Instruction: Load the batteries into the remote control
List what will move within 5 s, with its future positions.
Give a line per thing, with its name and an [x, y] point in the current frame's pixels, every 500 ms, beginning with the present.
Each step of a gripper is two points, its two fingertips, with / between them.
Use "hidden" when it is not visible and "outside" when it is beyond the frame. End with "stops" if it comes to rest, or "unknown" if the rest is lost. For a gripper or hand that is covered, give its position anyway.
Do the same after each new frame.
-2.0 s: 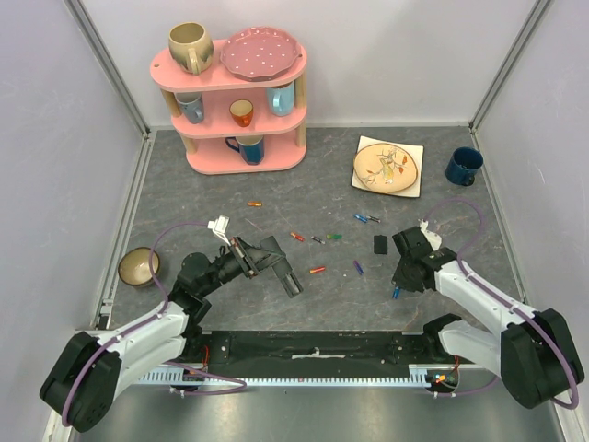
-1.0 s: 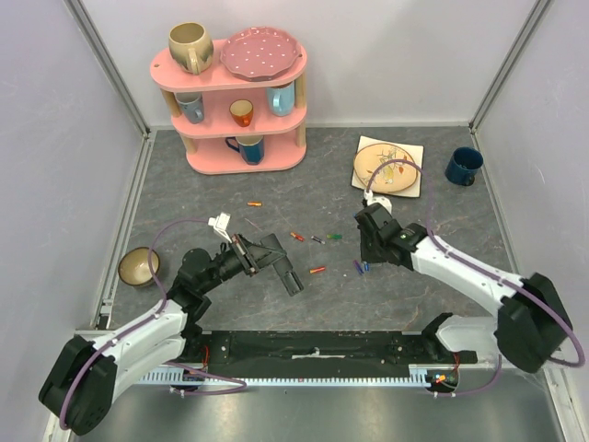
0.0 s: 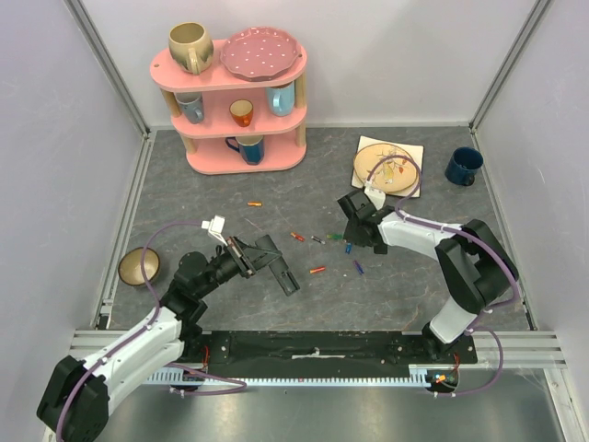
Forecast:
blue battery: [348, 248] [347, 248] [351, 248] [354, 249] [351, 250] [349, 250] [348, 248] [348, 245] [351, 239] [361, 238] [360, 240]
robot's right gripper: [352, 240]/[352, 240] [351, 240]/[353, 241] [348, 239]/[359, 245] [353, 241]/[370, 238] [348, 247]/[365, 243] [348, 251]/[359, 249] [349, 248]/[354, 248] [348, 246]/[348, 246] [355, 233]/[355, 233] [366, 238]/[366, 238] [362, 239]/[363, 243]

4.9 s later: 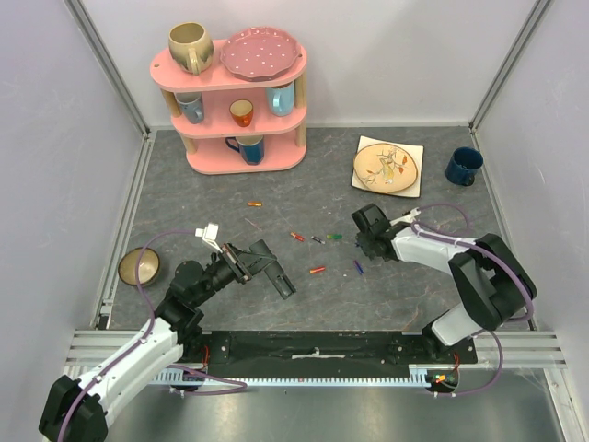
blue battery: [360, 240] [358, 239] [357, 238] [355, 238] [354, 238] [355, 235] [355, 232] [355, 226] [357, 223] [354, 230] [351, 233]
robot's right gripper: [363, 240]/[364, 243] [355, 233]/[361, 243] [348, 227]/[366, 228] [352, 241]/[373, 234] [351, 241]/[369, 234] [351, 240]/[366, 233] [353, 238]/[365, 234] [348, 221]/[361, 224] [357, 225]/[366, 236] [355, 233]/[363, 244] [352, 233]/[360, 243]

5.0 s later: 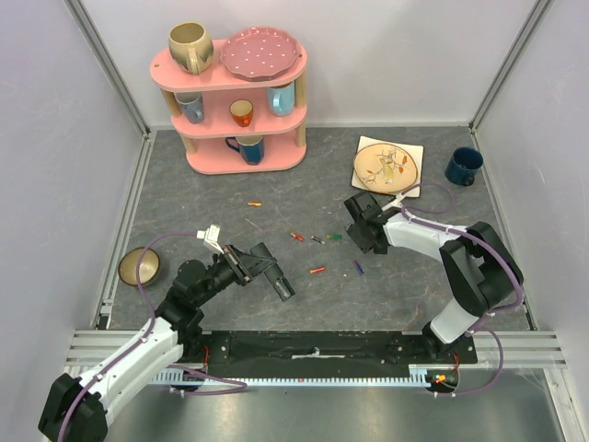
black remote control: [272, 272] [272, 272] [271, 273] [272, 276] [273, 278] [273, 279] [274, 279] [276, 278] [279, 274] [288, 260] [295, 251]
blue battery: [351, 233] [349, 238] [350, 239] [351, 239] [352, 240] [352, 240] [352, 240] [352, 242] [353, 248] [342, 245] [321, 252]
robot's left gripper: [273, 259]/[274, 259] [273, 259]/[274, 259] [273, 260]/[274, 260] [275, 263]/[276, 263] [276, 265]/[276, 265] [276, 266]/[277, 266] [276, 266]/[277, 266] [278, 265]/[279, 265] [281, 265]/[281, 264] [290, 244]/[290, 243] [297, 235]/[297, 234]
robot's right gripper: [352, 233]/[360, 243] [348, 230]/[359, 244] [350, 226]/[367, 237] [348, 232]/[359, 227] [345, 235]/[352, 230] [346, 236]/[352, 232] [348, 236]/[351, 234] [347, 236]/[348, 235] [349, 240]/[350, 239] [343, 236]/[344, 235] [319, 243]/[320, 243]

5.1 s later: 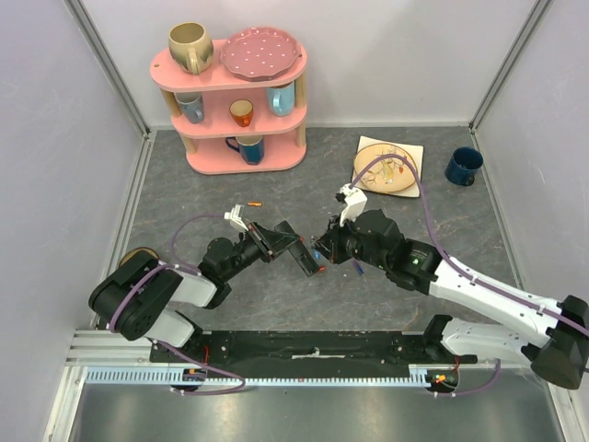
blue battery: [317, 254] [313, 264] [311, 267] [309, 267] [309, 268] [309, 268] [309, 268] [307, 268] hidden hidden hidden
robot's right gripper: [313, 244]/[314, 243] [309, 253]/[310, 253] [307, 257]/[308, 257] [304, 256]/[305, 256] [304, 257]/[305, 257] [305, 258]/[305, 258] [305, 259]/[305, 258] [302, 260]/[306, 258] [301, 262]/[308, 259] [299, 258]/[309, 253] [297, 257]/[309, 251]

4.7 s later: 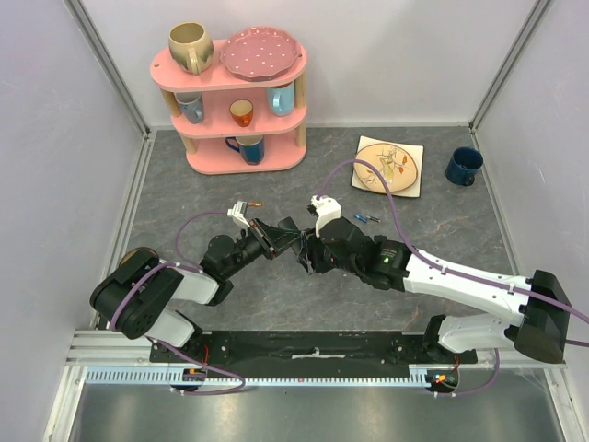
robot's right gripper: [298, 258]/[309, 252] [297, 250]/[312, 244] [311, 237]/[330, 237] [302, 251]/[314, 253] stops

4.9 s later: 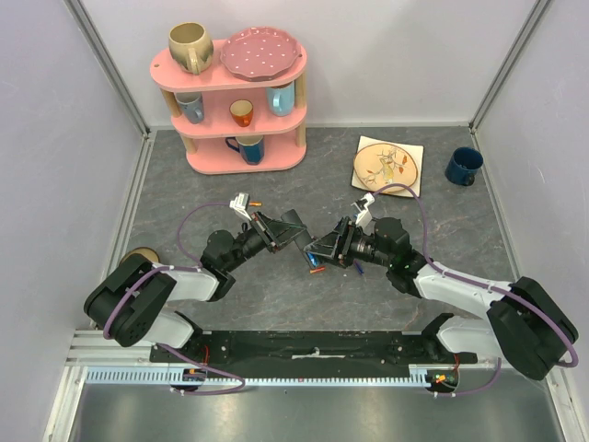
robot's right gripper: [305, 250]/[312, 256] [305, 250]/[311, 256] [303, 250]/[312, 256] [303, 244]/[314, 248] [311, 249]/[322, 248] [313, 261]/[322, 260] [312, 258]/[319, 257] [311, 259]/[317, 259] [311, 259]/[315, 259] [310, 259]/[314, 258] [308, 254]/[318, 254]

